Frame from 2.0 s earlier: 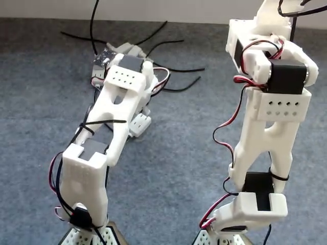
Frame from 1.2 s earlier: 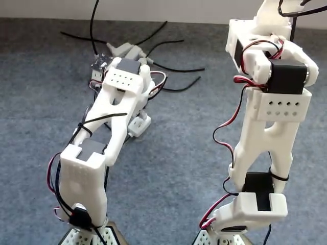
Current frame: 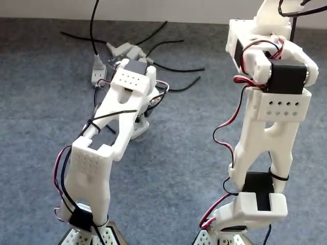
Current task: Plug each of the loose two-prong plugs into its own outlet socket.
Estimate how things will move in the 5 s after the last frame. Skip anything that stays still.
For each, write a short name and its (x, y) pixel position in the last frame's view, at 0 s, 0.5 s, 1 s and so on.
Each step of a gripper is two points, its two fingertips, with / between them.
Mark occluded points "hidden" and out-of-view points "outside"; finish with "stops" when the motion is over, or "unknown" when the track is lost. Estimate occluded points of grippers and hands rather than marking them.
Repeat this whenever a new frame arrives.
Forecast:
white socket with inserted plug and black cords: (138, 127) (138, 127) (138, 128) (137, 129) (135, 123) (128, 97) (122, 70) (121, 57) stops
left gripper: (132, 122)/(141, 120) (130, 119)/(139, 122) (128, 118)/(138, 126) (128, 128)/(140, 139) (128, 123)/(140, 133) (121, 98)/(133, 104) (113, 72)/(127, 75) (100, 45)/(118, 45) (70, 11)/(87, 9) outside outside
right gripper: (242, 27)/(250, 28) (242, 27)/(250, 28) (242, 27)/(250, 28) (242, 27)/(250, 28) (242, 27)/(250, 28) (242, 27)/(250, 28) (242, 27)/(250, 28) (242, 27)/(250, 28) (246, 16)/(254, 19) outside outside

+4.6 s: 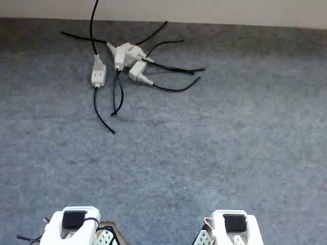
left gripper: outside outside outside (88, 155)/(112, 149) (83, 152)/(101, 148) (78, 149)/(89, 146) (76, 151)/(82, 150) (82, 170)/(89, 170) (80, 175)/(87, 175) stops
right gripper: outside outside outside (221, 162)/(228, 162) (225, 158)/(232, 159) (229, 155)/(235, 156) (230, 154)/(236, 156) (223, 167)/(230, 168) (221, 170)/(228, 171) (217, 171)/(224, 171) (217, 171)/(224, 171)

